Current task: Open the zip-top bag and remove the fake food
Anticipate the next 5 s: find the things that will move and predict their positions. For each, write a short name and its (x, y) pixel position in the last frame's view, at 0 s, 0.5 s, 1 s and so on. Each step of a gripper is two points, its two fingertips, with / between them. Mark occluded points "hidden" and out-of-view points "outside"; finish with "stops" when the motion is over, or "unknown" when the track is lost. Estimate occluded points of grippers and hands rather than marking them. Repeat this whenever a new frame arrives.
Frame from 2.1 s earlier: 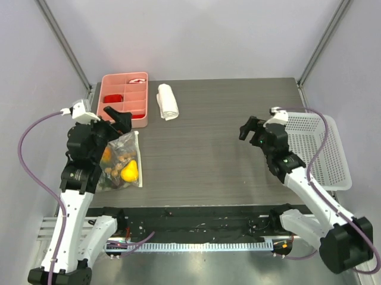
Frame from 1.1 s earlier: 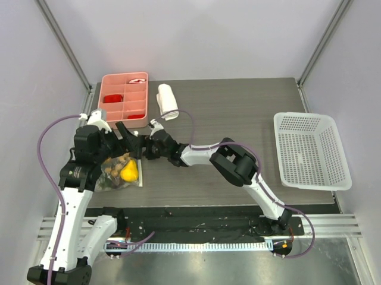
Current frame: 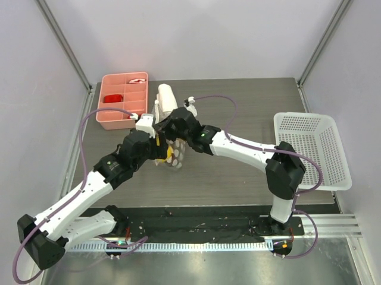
clear polka-dot zip-top bag: (168, 144) (162, 143) (156, 145) (171, 155) (176, 159) (174, 153) (170, 149) (164, 152) (166, 152) (165, 153) (164, 154)
yellow fake pear: (165, 154) (157, 153) (150, 153) (157, 159) (160, 161) (157, 156) (153, 152) (146, 156) hidden hidden (142, 153)
bunch of tan fake berries on a twig: (171, 144) (166, 142) (163, 140) (175, 151) (178, 153) (174, 150) (169, 150) (163, 154) hidden hidden hidden
orange fake pineapple: hidden (169, 141) (165, 139) (185, 157) (192, 163) (191, 157) (188, 154) (181, 155) (183, 156) (182, 157) (181, 160)
robot's left gripper: (151, 142)/(167, 144) (156, 140)/(156, 140) (165, 136)/(165, 136) (172, 144)/(172, 144) (172, 143)/(172, 143) (156, 133)/(166, 137) (185, 127)/(193, 134) (176, 130)/(184, 140) (179, 140)/(183, 146) (175, 139)/(182, 148) (160, 138)/(171, 150)
robot's right gripper: (153, 128)/(153, 129) (161, 131)/(170, 140) (182, 134)/(194, 120) (192, 142)/(196, 126) (191, 146)/(193, 130) (190, 138)/(190, 138) (176, 143)/(176, 143) (172, 145)/(172, 145) stops

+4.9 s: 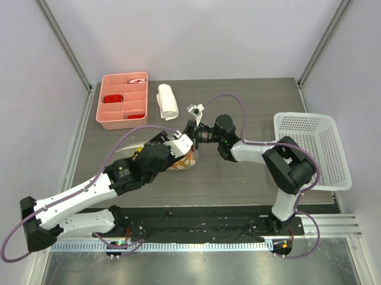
clear polka-dot zip-top bag: (164, 154) (165, 155) (164, 155) (165, 155) (165, 154) (165, 154) (165, 154) (169, 158) (169, 160) (170, 153) (182, 138)
yellow fake pear: (142, 153) hidden hidden hidden (147, 159) (146, 159) (146, 159) (149, 161) (151, 164) (152, 162) (167, 144)
bunch of tan fake berries on a twig: hidden (162, 157) (160, 157) (163, 157) (163, 157) (163, 157) (163, 157) (167, 161) (169, 161) (170, 155) (181, 137)
orange fake pineapple: (182, 160) (179, 161) (178, 162) (180, 161) (180, 160) (180, 160) (180, 160) (185, 163) (187, 164) (189, 155) (198, 138)
robot's left gripper: (161, 139)/(171, 150) (157, 134)/(160, 137) (161, 138)/(161, 138) (163, 141)/(163, 141) (170, 139)/(177, 147) (177, 138)/(182, 144) (180, 139)/(180, 139) (173, 140)/(173, 141) (174, 140)/(174, 140) (166, 143)/(166, 143) (144, 154)/(144, 154)
robot's right gripper: (170, 146)/(170, 146) (169, 145)/(169, 145) (169, 151)/(171, 146) (172, 145)/(173, 141) (173, 145)/(173, 145) (173, 146)/(173, 146) (173, 146)/(173, 146) (174, 144)/(174, 144) (174, 144)/(174, 144) (179, 134)/(179, 134) (187, 122)/(187, 122)

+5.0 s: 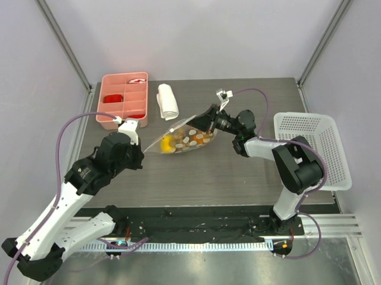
clear polka-dot zip-top bag: (182, 137) (181, 139) (180, 141) (178, 142) (178, 142) (178, 142) (176, 142) (172, 143) (174, 141) (174, 142) (168, 146)
yellow fake pear: (168, 144) (161, 144) (159, 145) (159, 145) (159, 146) (159, 147) (157, 148) (155, 152) (158, 153) (158, 154) (154, 157)
bunch of tan fake berries on a twig: (181, 137) (177, 139) (176, 141) (174, 142) (174, 142) (173, 142) (172, 143) (170, 145) (172, 143) (171, 144) (168, 147)
orange fake pineapple: (198, 137) (195, 143) (194, 146) (193, 146) (193, 146) (193, 146) (191, 146) (188, 146) (187, 140) (186, 142) (184, 144)
robot's left gripper: (144, 155)/(144, 155) (158, 131)/(173, 138) (158, 128)/(169, 137) (166, 128)/(170, 132) (167, 129)/(171, 133) (169, 132)/(169, 132) (168, 134)/(168, 134) (166, 134)/(166, 135) (144, 156)/(144, 156) (136, 159)/(154, 161) (162, 121)/(172, 125)
robot's right gripper: (186, 122)/(186, 122) (185, 124)/(185, 124) (185, 127)/(185, 127) (184, 129)/(184, 129) (184, 130)/(184, 130) (183, 132)/(184, 131) (181, 127)/(183, 120) (179, 127)/(179, 127) (183, 121)/(183, 121) (180, 123)/(180, 123) (176, 129)/(176, 129)

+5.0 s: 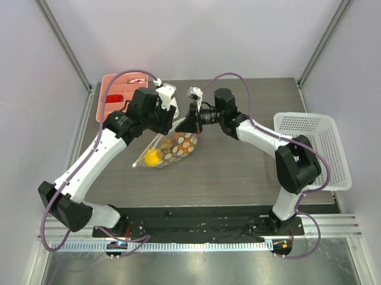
clear polka-dot zip-top bag: (168, 146) (168, 146) (168, 146) (167, 146) (166, 146) (162, 146) (155, 151) (149, 157) stops
yellow fake pear: (154, 157) (154, 157) (154, 159) (152, 158) (151, 157) (148, 159) (147, 165) (151, 171) (151, 171) (150, 171) (147, 172)
bunch of tan fake berries on a twig: (167, 147) (167, 147) (167, 148) (165, 148) (165, 147) (161, 148) (157, 153) (155, 159) (155, 159) (155, 157) (154, 154)
orange fake pineapple: (183, 144) (183, 144) (183, 144) (183, 144) (182, 144) (178, 144) hidden hidden hidden hidden (150, 146)
robot's left gripper: (163, 121)/(172, 126) (163, 123)/(170, 127) (150, 127)/(161, 132) (155, 134)/(161, 136) (155, 133)/(157, 134) (154, 136)/(154, 136) (143, 136)/(143, 136) (152, 143)/(152, 143) (154, 141)/(154, 141) (154, 141)/(154, 141) (140, 142)/(140, 142)
robot's right gripper: (176, 130)/(176, 130) (176, 130)/(176, 130) (176, 130)/(176, 130) (175, 131)/(175, 131) (175, 131)/(175, 131) (171, 134)/(175, 129) (169, 136)/(182, 138) (156, 144)/(170, 144) (154, 137)/(170, 135) (152, 136)/(161, 135) (167, 140)/(167, 140)

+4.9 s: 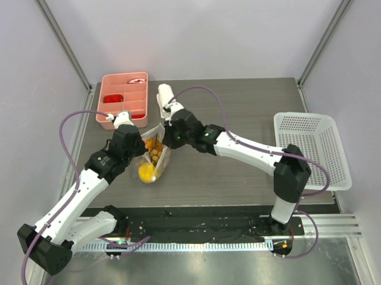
yellow fake pear: (147, 172) (145, 173) (151, 173) (151, 173) (148, 173) (147, 174) (143, 171) (148, 154) (192, 129) (304, 122) (311, 135)
bunch of tan fake berries on a twig: (155, 153) (149, 156) (152, 156) (152, 156) (149, 156) (148, 158) (148, 160) (146, 166) (150, 161) stops
orange fake pineapple: (151, 145) (143, 147) (147, 148) (147, 147) (148, 147) (148, 147) (146, 147) hidden (149, 149) stops
robot's right gripper: (165, 141)/(165, 141) (163, 141)/(163, 140) (164, 141)/(174, 138) (156, 143)/(161, 140) (155, 162)/(160, 158) (151, 167)/(155, 160) (149, 170)/(150, 168) (153, 146)/(153, 146) (200, 122)/(200, 122) (304, 118)/(304, 118) (306, 131)/(313, 136)

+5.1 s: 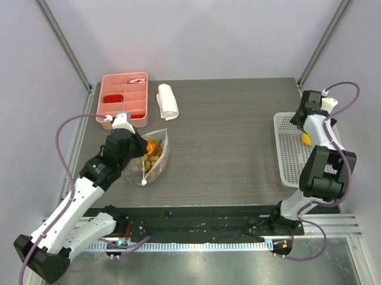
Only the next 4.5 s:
clear polka-dot zip-top bag: (147, 158) (147, 158) (145, 159) (147, 161) (153, 164) (152, 161) (154, 158) (160, 156) (162, 153) (149, 154)
bunch of tan fake berries on a twig: (151, 159) (151, 159) (149, 161) (150, 164) (152, 169) (152, 167) (154, 161) (159, 156) (164, 129) (223, 115)
orange fake pineapple: (151, 148) (151, 148) (150, 149) (151, 151) (155, 153) (152, 148) (157, 148) (163, 150) (164, 153) (151, 151)
robot's left gripper: (146, 141)/(146, 141) (146, 141)/(146, 141) (146, 142)/(146, 142) (147, 144)/(147, 144) (151, 148)/(151, 148) (151, 150)/(151, 150) (148, 136)/(148, 136) (149, 138)/(149, 138) (148, 139)/(148, 139) (140, 137)/(140, 137)
robot's right gripper: (300, 126)/(318, 138) (227, 100)/(243, 102) (155, 157)/(159, 155) (150, 148)/(158, 146) (151, 156)/(168, 153) (161, 157)/(163, 156) (160, 157)/(162, 156) (161, 150)/(162, 149) (161, 126)/(163, 125) (242, 88)/(244, 88)

